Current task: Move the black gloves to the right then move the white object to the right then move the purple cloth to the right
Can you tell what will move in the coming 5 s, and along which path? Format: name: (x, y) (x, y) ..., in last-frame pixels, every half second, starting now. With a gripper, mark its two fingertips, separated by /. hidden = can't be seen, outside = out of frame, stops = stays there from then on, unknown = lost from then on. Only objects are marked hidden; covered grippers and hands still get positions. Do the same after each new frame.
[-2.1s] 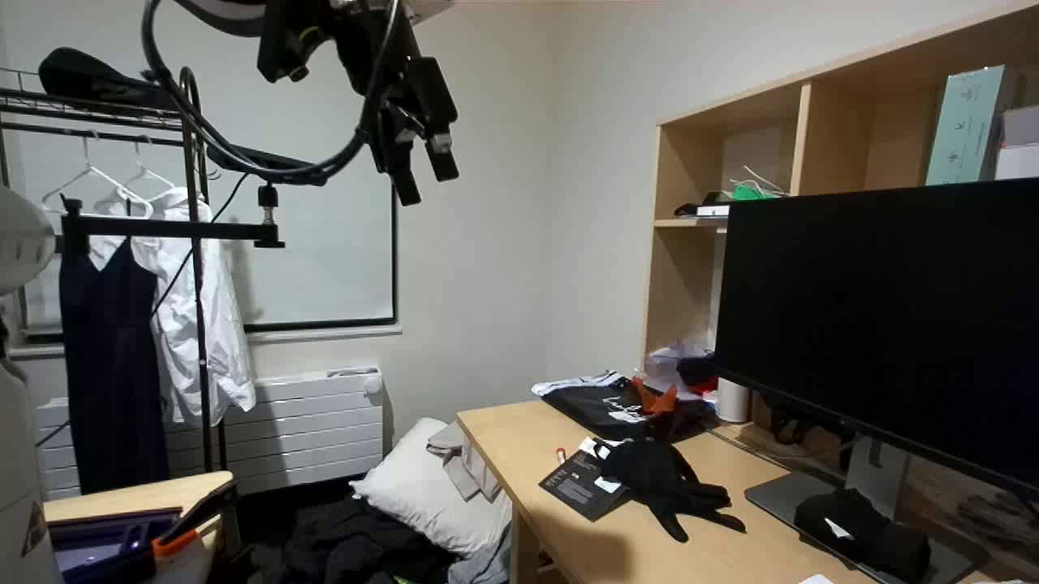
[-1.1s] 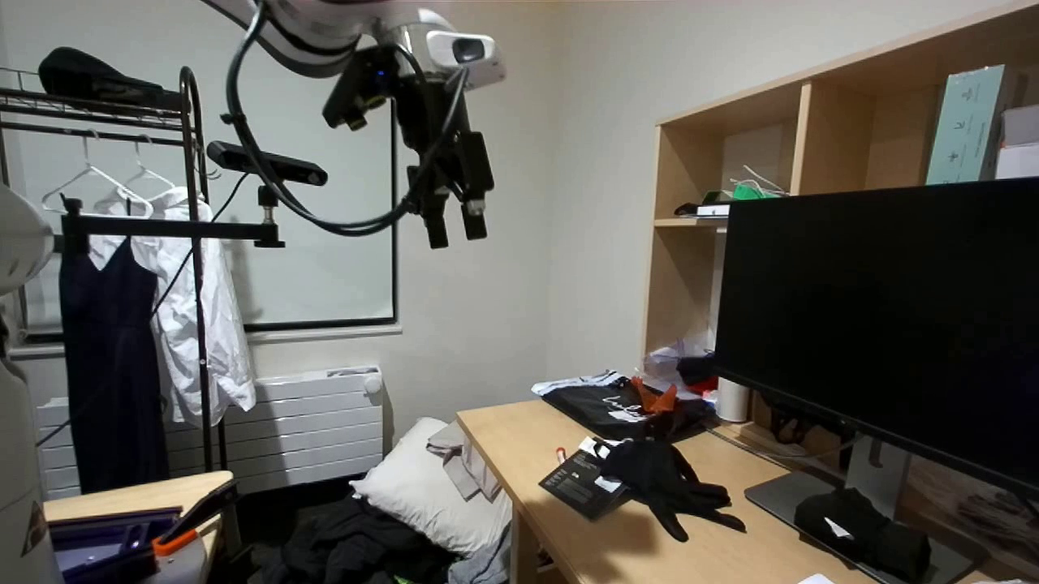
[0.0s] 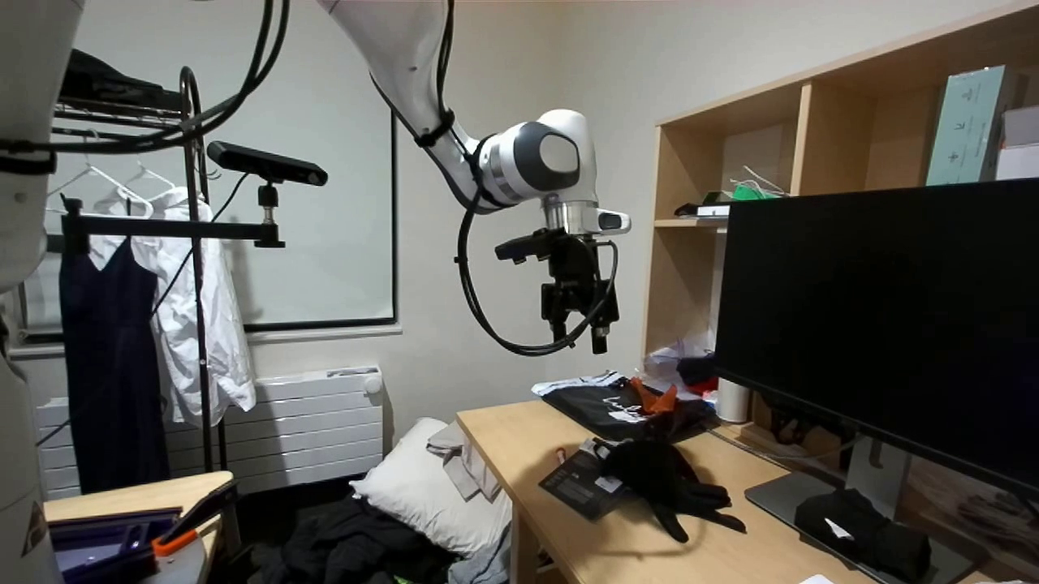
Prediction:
black gloves with card tag: (643, 482) (643, 482) (643, 482) (645, 484) (648, 486) (660, 492) stops
gripper: (599, 353)/(563, 348) (598, 351)/(563, 346) (603, 396)/(575, 386) (626, 449)/(605, 433) (645, 473)/(632, 452) (659, 482)/(646, 462) (654, 481)/(648, 471) (647, 442)/(646, 441) (662, 393)/(660, 390) (656, 421)/(653, 409) (642, 445)/(650, 427)

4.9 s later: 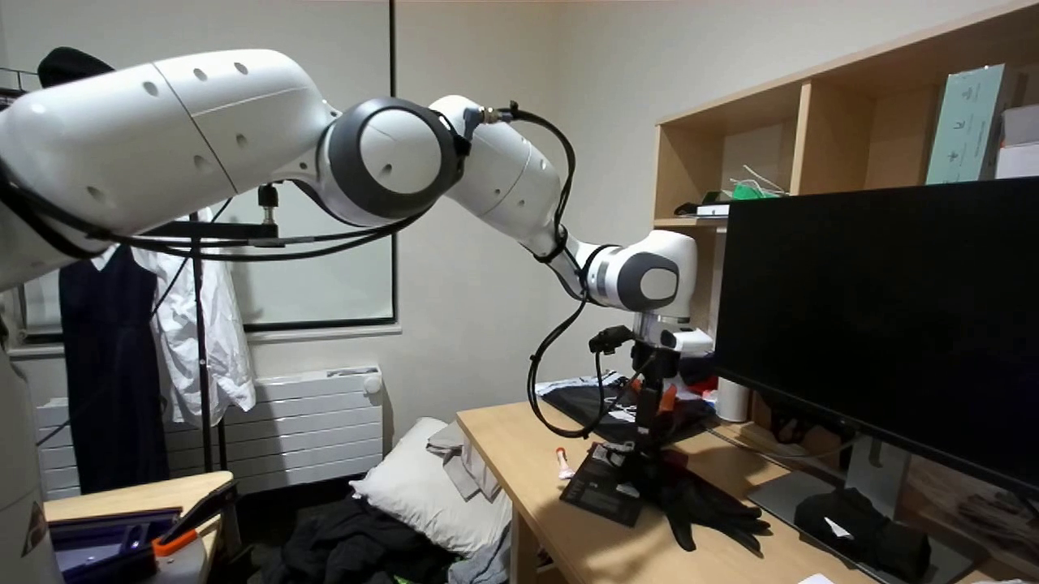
black gloves with card tag: (664, 495) (664, 495) (667, 500) (673, 503) (673, 504) (680, 483) (686, 463) (702, 435) (715, 409) (739, 443) (773, 504)
gripper: (643, 446)/(649, 428) (641, 455)/(650, 437) (656, 512)/(668, 490) (668, 518)/(677, 499) (670, 509)/(672, 502) (677, 473)/(677, 471) (681, 417)/(681, 415) (702, 386)/(703, 384) (710, 343)/(710, 342) (737, 374)/(738, 372) (755, 415)/(758, 413)

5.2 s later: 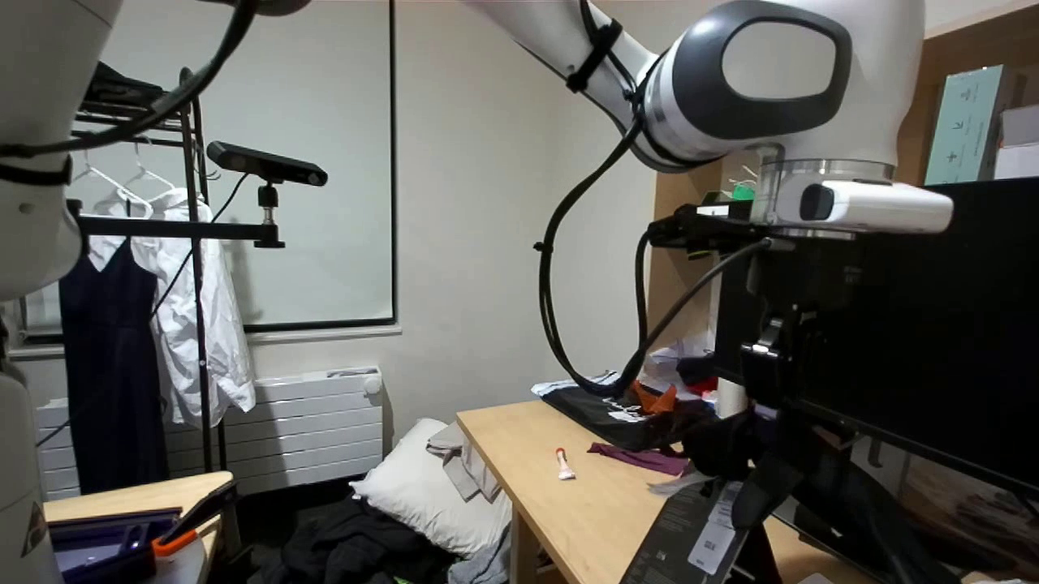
black gloves with card tag: (786, 527) (807, 565) (740, 578) (731, 579) stops
gripper: (767, 445)/(771, 443) (807, 505)/(810, 503) (781, 520)/(783, 509) (781, 497)/(767, 470) (704, 460)/(677, 446) (634, 448)/(605, 445) (645, 447)/(613, 444) (621, 434)/(585, 434) (604, 427)/(564, 427) (592, 432)/(549, 434) (575, 453)/(532, 460)

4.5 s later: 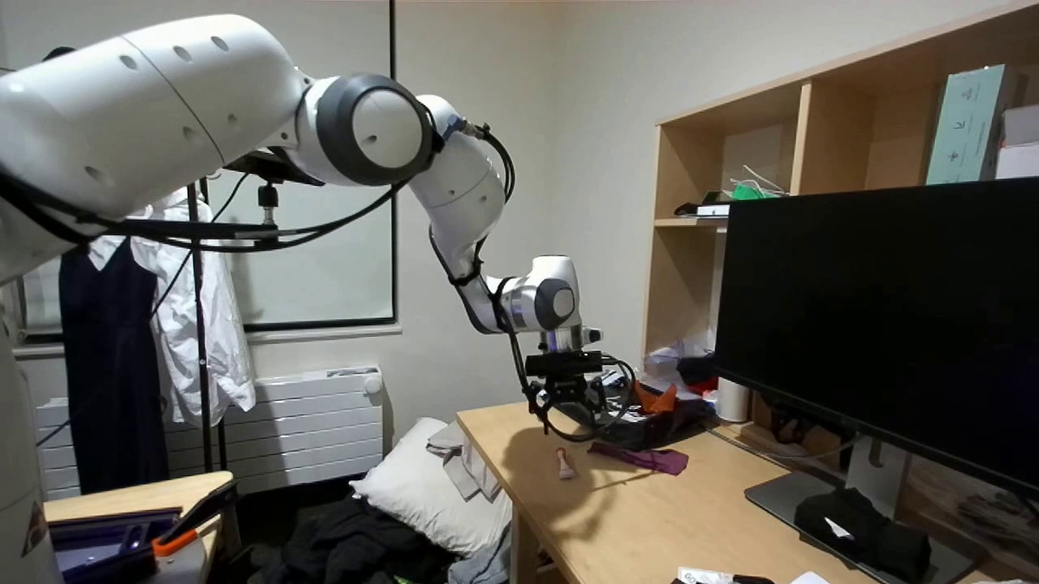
small white tube with red cap: (563, 464) (563, 464) (562, 464) (586, 469) (660, 484) (734, 499) (795, 547) (781, 552) hidden hidden hidden
gripper: (593, 431)/(550, 432) (576, 452)/(533, 459) (567, 462)/(540, 467) (565, 465)/(560, 466) (626, 443)/(622, 443) (730, 473)/(726, 473) (821, 556)/(815, 555) (797, 554)/(791, 554) outside outside outside

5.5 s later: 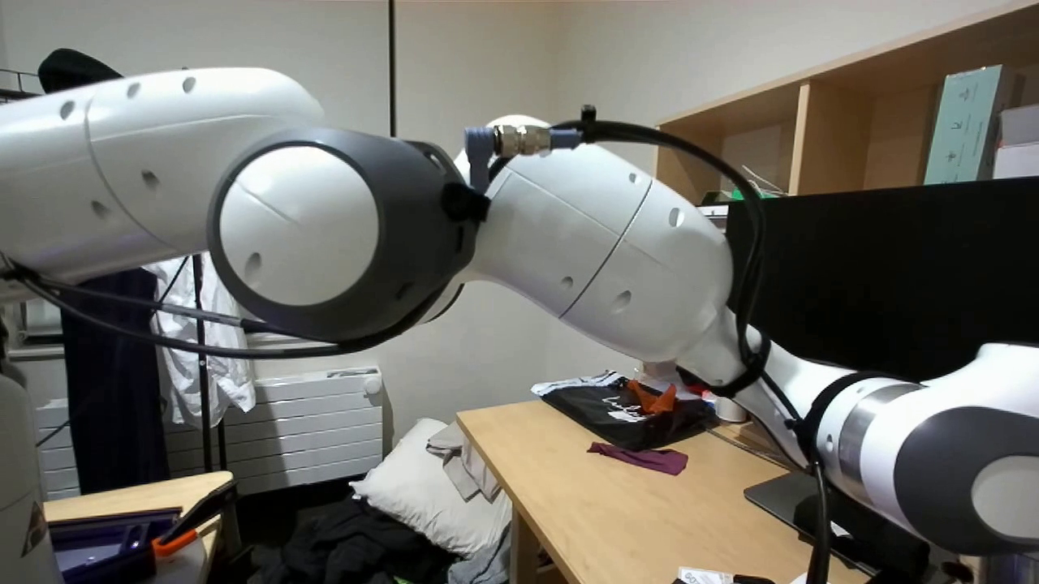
gripper: outside outside outside (905, 548)/(809, 513) (755, 508)/(694, 480) (691, 464)/(647, 442) (687, 475)/(642, 452) (675, 474)/(635, 450) (680, 473)/(643, 449) (682, 477)/(648, 453) (688, 478)/(653, 454)

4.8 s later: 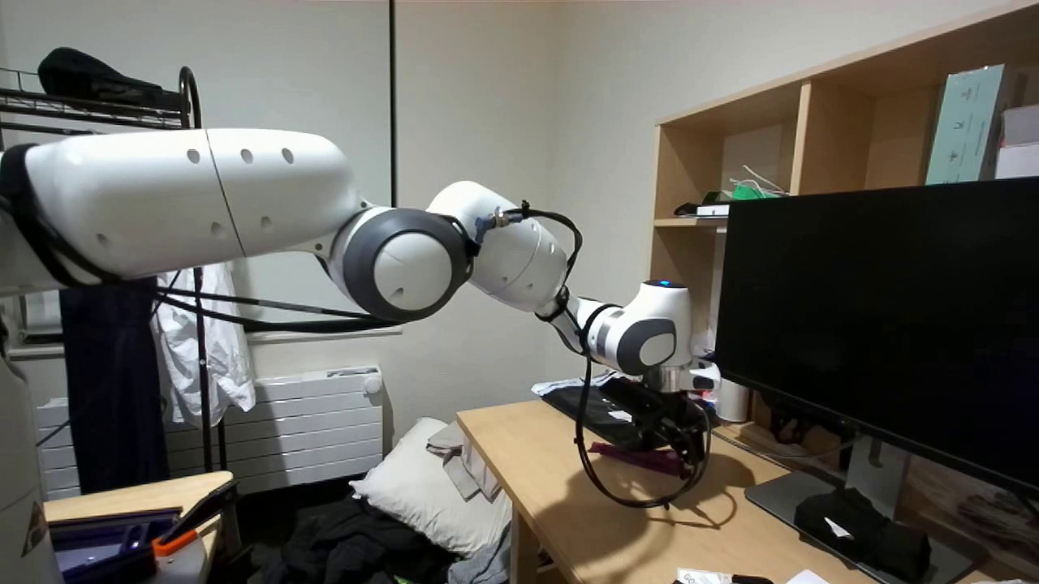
gripper: (684, 477)/(650, 452) (689, 478)/(654, 454) (679, 480)/(656, 463) (678, 475)/(657, 461) (679, 472)/(646, 447) (682, 470)/(648, 446) (688, 472)/(653, 448) (686, 475)/(651, 451) (662, 474)/(627, 452) (652, 436)/(614, 421) (645, 447)/(604, 433)

